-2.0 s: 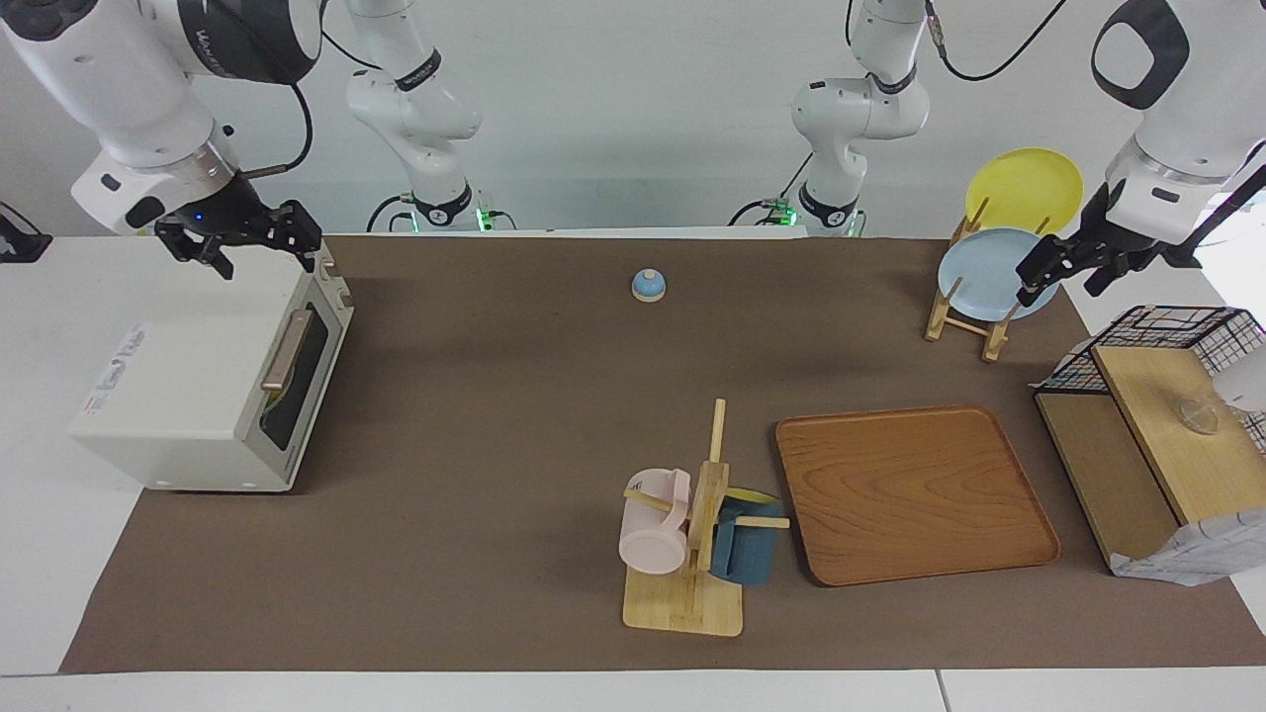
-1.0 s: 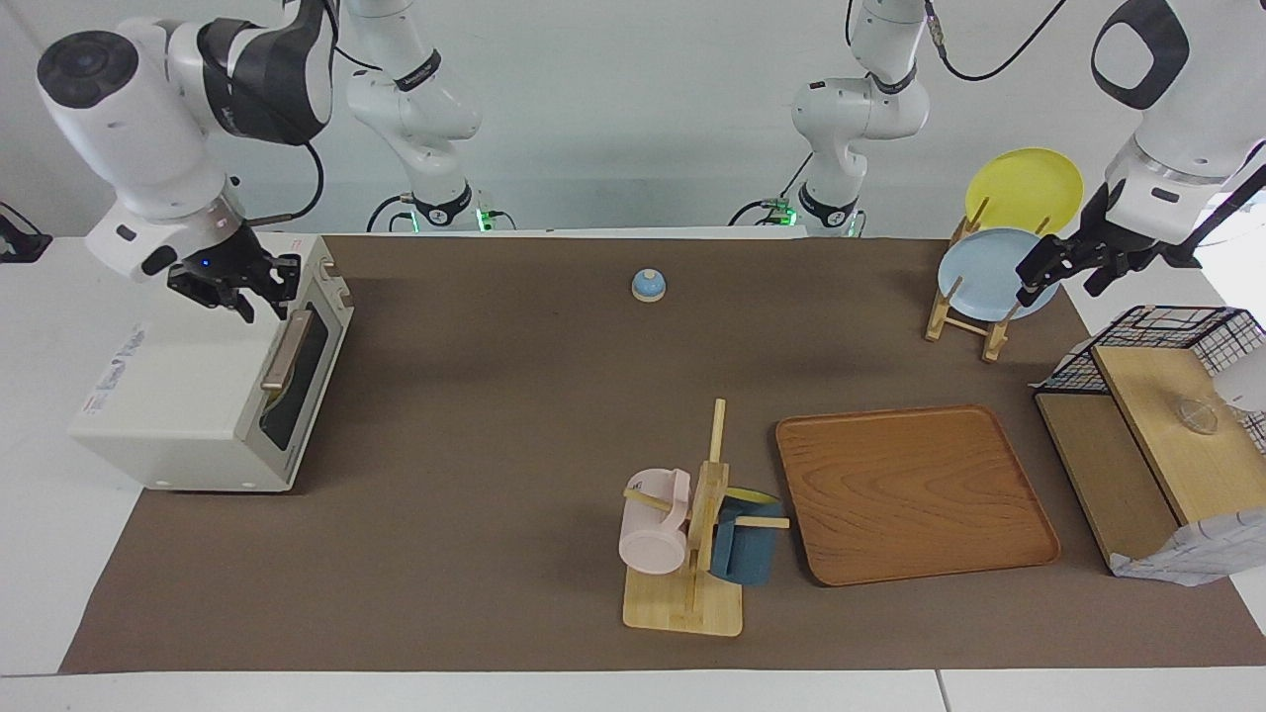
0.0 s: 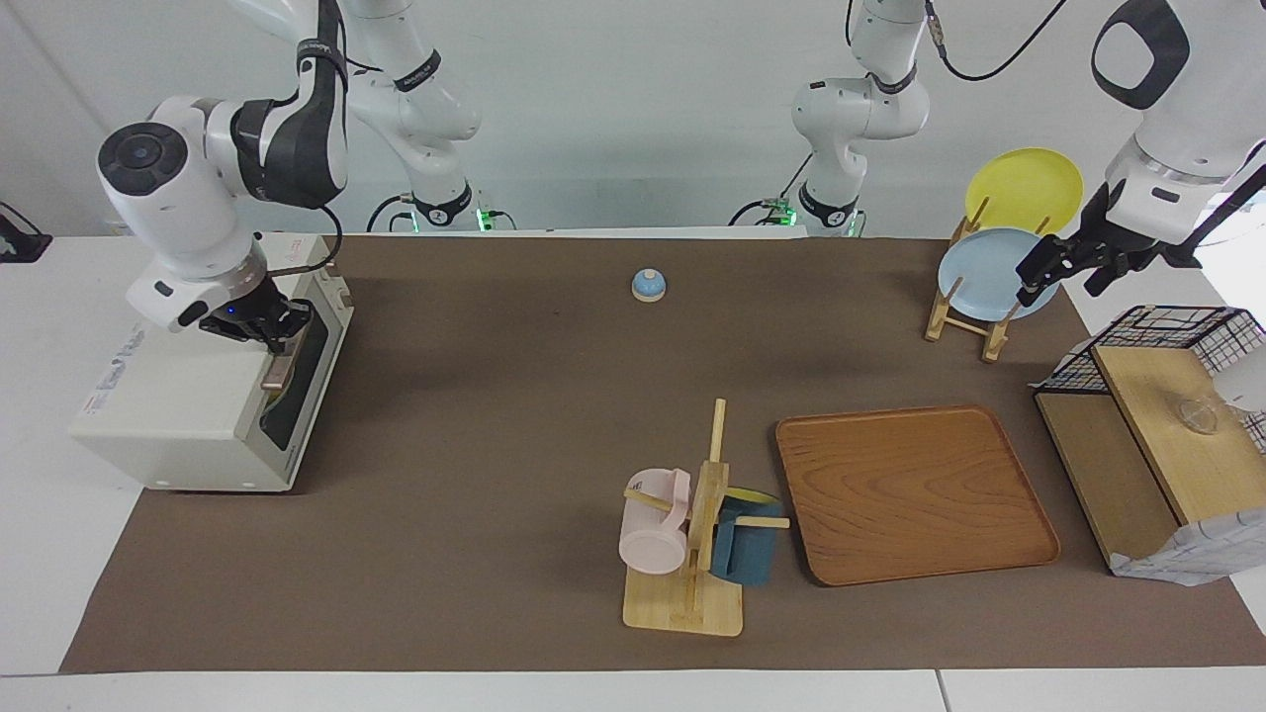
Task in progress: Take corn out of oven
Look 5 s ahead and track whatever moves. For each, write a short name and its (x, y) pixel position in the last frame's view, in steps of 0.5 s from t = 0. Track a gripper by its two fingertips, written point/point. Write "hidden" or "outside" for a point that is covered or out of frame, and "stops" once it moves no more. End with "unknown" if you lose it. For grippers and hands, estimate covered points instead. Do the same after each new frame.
oven door with handle: (295, 376) (298, 376) (321, 385) (362, 404) stops
light green plate: hidden hidden hidden (287, 386) (287, 386) (295, 388) (293, 388) (294, 394) (372, 412) (545, 383) (653, 382)
yellow corn cob: hidden hidden hidden (297, 362) (297, 362) (305, 372) (303, 372) hidden (358, 417) (510, 395) (623, 384)
robot's right gripper: (277, 347)/(278, 347) (279, 354)/(280, 354) (345, 375)/(346, 375) (409, 436)/(410, 436) (410, 441)/(423, 440) (327, 407)/(362, 407) (329, 408)/(363, 408) (332, 403)/(353, 403) (420, 400)/(423, 400) (602, 371)/(604, 371) (717, 378)/(719, 379)

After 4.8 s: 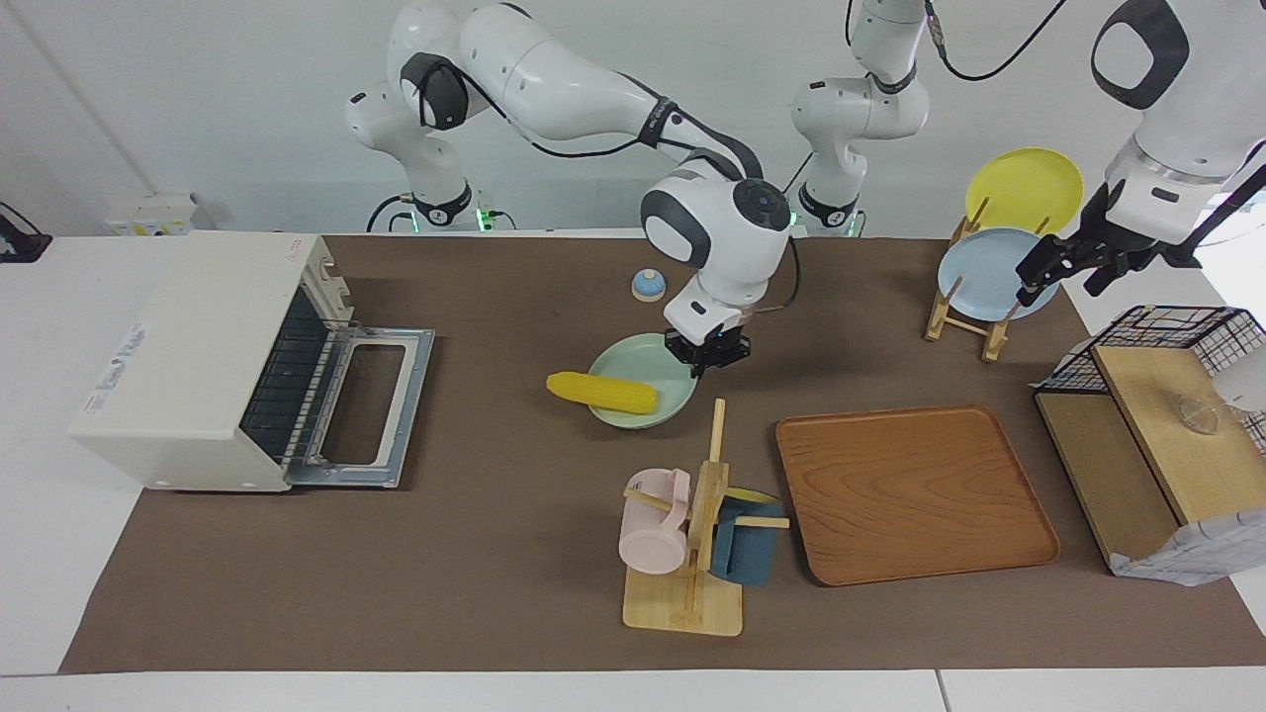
oven door with handle: (364, 405) (364, 405) (364, 405) (364, 405) (364, 405) (364, 405) (354, 400) (327, 387) (304, 377) stops
light green plate: (641, 380) (671, 386) stops
yellow corn cob: (603, 392) (651, 374) (674, 369) (680, 368) (679, 377) (782, 410) (881, 444) (912, 469) (932, 485) stops
robot's left gripper: (1031, 298)/(1096, 286) (1031, 298)/(1096, 286) (1010, 309)/(1073, 296) (749, 349)/(799, 332) (658, 374)/(700, 357) (710, 395)/(735, 386) (907, 464)/(934, 461) (947, 427)/(1007, 418) (982, 276)/(1048, 269) (985, 257)/(1051, 250) (985, 257)/(1050, 250)
robot's right gripper: (689, 377)/(691, 377) (708, 378)/(723, 381) (506, 399)/(541, 405) (436, 417)/(436, 417) (418, 412)/(419, 412) (423, 416)/(424, 416) (422, 418)/(423, 418) (398, 396)/(398, 396) (283, 358)/(286, 357) (249, 329)/(309, 321) (230, 291)/(306, 284)

